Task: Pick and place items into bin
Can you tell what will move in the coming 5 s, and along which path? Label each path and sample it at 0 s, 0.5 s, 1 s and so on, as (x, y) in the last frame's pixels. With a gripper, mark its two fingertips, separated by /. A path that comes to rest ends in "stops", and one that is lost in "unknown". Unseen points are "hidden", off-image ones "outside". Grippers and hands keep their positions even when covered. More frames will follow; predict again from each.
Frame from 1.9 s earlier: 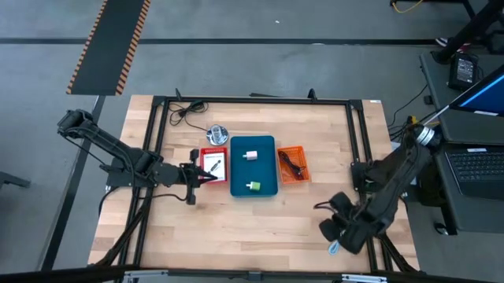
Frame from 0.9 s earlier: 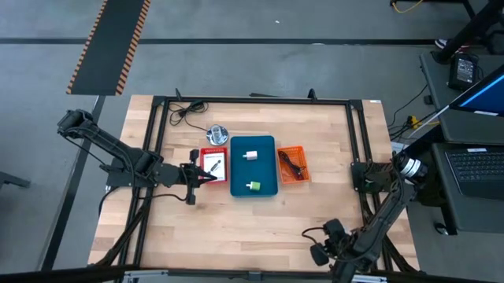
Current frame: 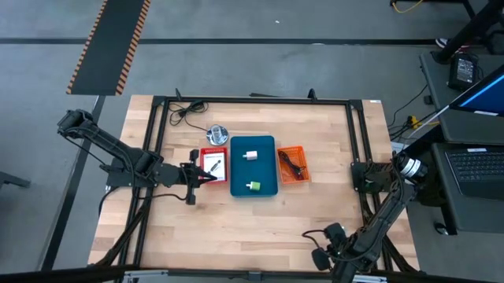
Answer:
robot's right gripper: (333, 253)/(333, 253) (335, 256)/(336, 256) (334, 257)/(338, 256) (336, 254)/(340, 253) (335, 253)/(339, 252) (332, 247)/(336, 246) (333, 242)/(337, 241) (336, 244)/(341, 244) stops

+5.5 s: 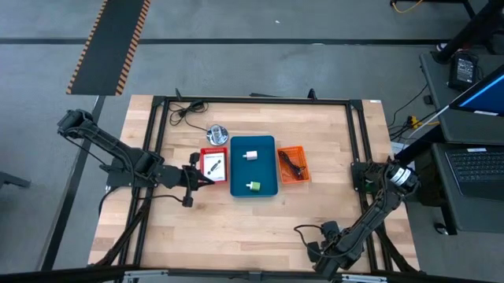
robot's right gripper: (330, 248)/(334, 247) (333, 247)/(333, 247) (329, 237)/(329, 237) (328, 237)/(328, 237) (325, 228)/(325, 228) (328, 226)/(328, 226) (326, 233)/(326, 233) (323, 237)/(324, 237) (323, 237)/(327, 235) (322, 231)/(327, 228) (320, 225)/(324, 223)

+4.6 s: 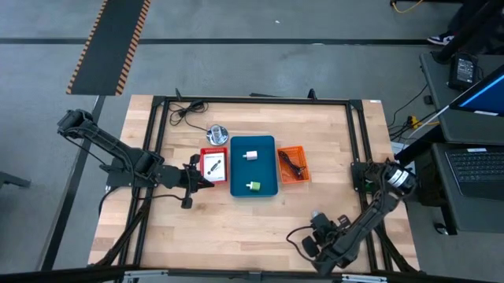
coiled white cable: (320, 220) (319, 217) (317, 217) (312, 209) (304, 190) (296, 175) (291, 167) (291, 167) hidden hidden hidden
robot's right gripper: (320, 230)/(324, 228) (321, 225)/(324, 223) (325, 225)/(325, 225) (315, 216)/(315, 216) (309, 196)/(309, 196) (302, 178)/(302, 178) (298, 171)/(298, 171) (298, 172)/(298, 172) (299, 169)/(299, 169) (295, 170)/(295, 170) (292, 172)/(293, 171)

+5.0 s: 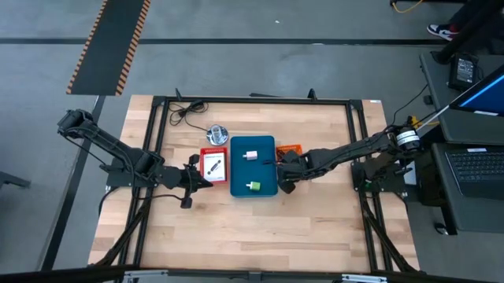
robot's left gripper: (213, 186)/(213, 186) (213, 186)/(213, 186) (213, 186)/(213, 186) (213, 186)/(213, 186) (215, 178)/(215, 179) (205, 166)/(205, 166) (202, 162)/(202, 162) (199, 158)/(199, 158) (199, 156)/(199, 156) (201, 155)/(201, 155) (202, 152)/(202, 152)
robot's right gripper: (292, 172)/(292, 172) (291, 173)/(294, 170) (292, 172)/(294, 169) (287, 163)/(290, 160) (291, 152)/(291, 152) (285, 163)/(285, 163) (278, 162)/(278, 162) (279, 164)/(279, 164) (277, 165)/(277, 165) (277, 161)/(277, 161) (277, 155)/(277, 154)

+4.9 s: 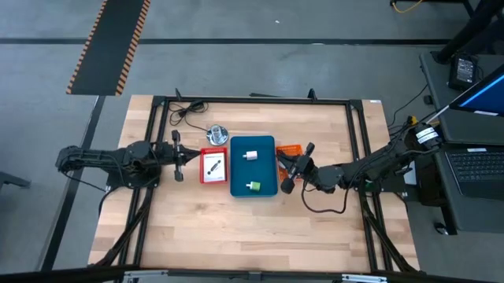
robot's right gripper: (277, 155)/(277, 155) (284, 157)/(284, 157) (310, 149)/(310, 149) (315, 156)/(315, 156) (314, 171)/(314, 171) (314, 171)/(314, 171) (317, 175)/(317, 175) (320, 179)/(320, 178) (318, 174)/(318, 174) stops

